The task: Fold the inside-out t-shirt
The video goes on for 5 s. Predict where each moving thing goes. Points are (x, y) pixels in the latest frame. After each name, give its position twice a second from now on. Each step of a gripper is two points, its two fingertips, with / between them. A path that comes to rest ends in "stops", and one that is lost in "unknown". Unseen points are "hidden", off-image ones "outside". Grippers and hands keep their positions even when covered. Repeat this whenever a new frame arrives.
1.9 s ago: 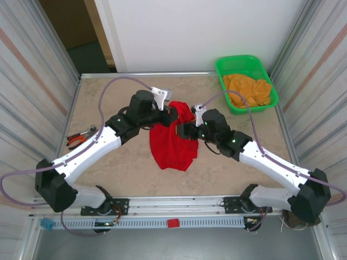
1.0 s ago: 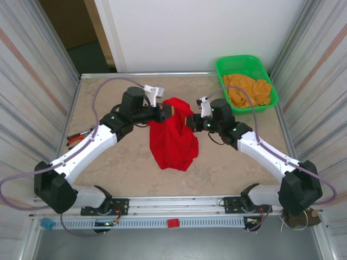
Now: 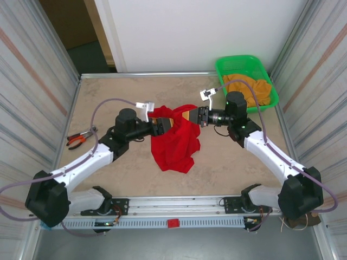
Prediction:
robot's left gripper: (165, 121)/(173, 122) (178, 118)/(178, 118) (173, 110)/(173, 110) (174, 110)/(174, 110) (172, 112)/(173, 112) (161, 114)/(168, 115) (178, 113)/(185, 116) (185, 115)/(185, 115) (175, 112)/(175, 112) (171, 114)/(171, 114) (169, 115)/(170, 115)
robot's right gripper: (183, 114)/(183, 114) (188, 115)/(188, 115) (195, 118)/(200, 120) (184, 118)/(189, 117) (184, 112)/(184, 112) (192, 104)/(192, 104) (189, 111)/(189, 111) (192, 120)/(192, 120) (196, 133)/(204, 132) (189, 113)/(195, 114) (187, 115)/(187, 115)

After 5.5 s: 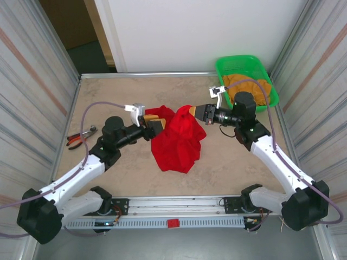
robot's left gripper: (158, 118)/(165, 121) (177, 115)/(184, 119) (172, 114)/(172, 114) (171, 111)/(171, 111) (170, 110)/(170, 110) (159, 113)/(166, 115) (167, 108)/(175, 115) (179, 122)/(187, 130) (177, 116)/(177, 117) stops
robot's right gripper: (190, 109)/(190, 109) (187, 112)/(187, 112) (193, 112)/(193, 112) (186, 122)/(193, 121) (179, 124)/(179, 124) (196, 114)/(196, 114) (190, 117)/(190, 117) (190, 117)/(190, 117) (198, 113)/(198, 113) (196, 116)/(201, 115) (186, 124)/(193, 122)

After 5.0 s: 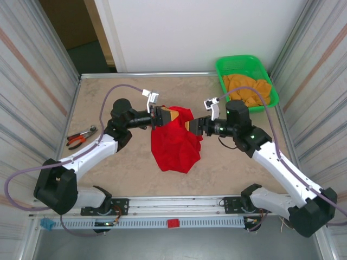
robot's left gripper: (178, 114)/(178, 114) (178, 114)/(178, 114) (177, 111)/(177, 111) (171, 110)/(175, 113) (167, 107)/(173, 111) (181, 118)/(188, 123) (182, 114)/(190, 119) (190, 120)/(193, 123) (185, 108)/(185, 108) (186, 112)/(186, 112) (185, 112)/(185, 112)
robot's right gripper: (186, 124)/(193, 122) (186, 121)/(192, 120) (186, 123)/(186, 123) (198, 105)/(198, 105) (197, 111)/(197, 111) (197, 113)/(197, 113) (197, 115)/(197, 115) (198, 115)/(198, 115) (202, 121)/(203, 121) (200, 120)/(207, 118) (188, 125)/(189, 125)

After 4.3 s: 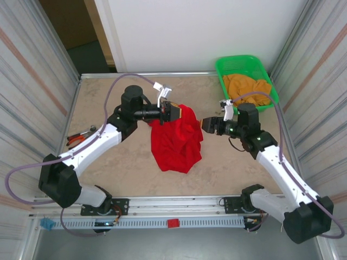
robot's left gripper: (186, 112)/(186, 112) (185, 112)/(185, 112) (178, 109)/(178, 110) (180, 109)/(181, 111) (176, 116)/(183, 122) (181, 114)/(188, 120) (190, 111)/(190, 111) (184, 105)/(184, 105) (181, 101)/(181, 101) stops
robot's right gripper: (201, 121)/(208, 121) (187, 130)/(195, 125) (208, 114)/(208, 114) (202, 118)/(202, 118) (202, 118)/(202, 118) (201, 118)/(201, 118) (201, 119)/(201, 119) (200, 117)/(207, 117) (195, 116)/(200, 114) (184, 119)/(191, 118) (195, 114)/(195, 114)

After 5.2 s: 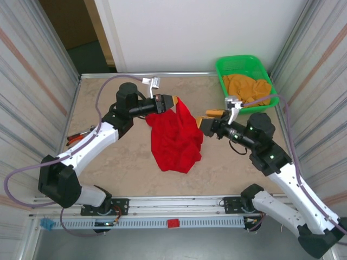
robot's left gripper: (178, 100)/(178, 100) (178, 99)/(178, 99) (179, 99)/(179, 99) (180, 98)/(180, 98) (175, 119)/(183, 123) (177, 119)/(188, 124) (175, 112)/(186, 115) (170, 118)/(170, 118) (174, 111)/(174, 111) (176, 108)/(176, 109) (178, 106)/(178, 106)
robot's right gripper: (198, 117)/(206, 112) (190, 111)/(199, 108) (185, 109)/(185, 109) (200, 109)/(200, 109) (196, 106)/(196, 106) (192, 112)/(192, 112) (192, 112)/(192, 112) (194, 117)/(194, 117) (190, 119)/(195, 119) (180, 118)/(185, 116) (178, 122)/(184, 120)

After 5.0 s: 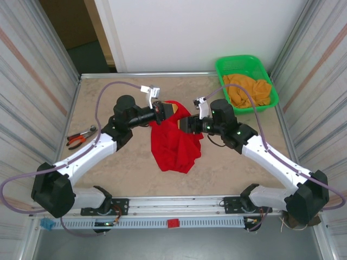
red t-shirt: (176, 136) (176, 136) (182, 132) (187, 138) (184, 139) (171, 132) (167, 130) (164, 128) (162, 127) stops
robot's left gripper: (178, 106)/(178, 106) (178, 106)/(179, 106) (166, 101)/(172, 102) (152, 119)/(161, 118) (159, 139)/(166, 138) (142, 114)/(144, 114) (158, 129)/(167, 130) (155, 133)/(159, 132) (155, 132)/(155, 132) (155, 132)/(155, 132) (153, 128)/(156, 127)
robot's right gripper: (178, 122)/(184, 120) (181, 125)/(181, 125) (205, 108)/(205, 108) (226, 133)/(226, 133) (236, 149)/(245, 156) (229, 137)/(239, 144) (212, 135)/(220, 140) (203, 146)/(203, 146) (209, 134)/(214, 136) (203, 143)/(213, 147) (187, 138)/(189, 138)

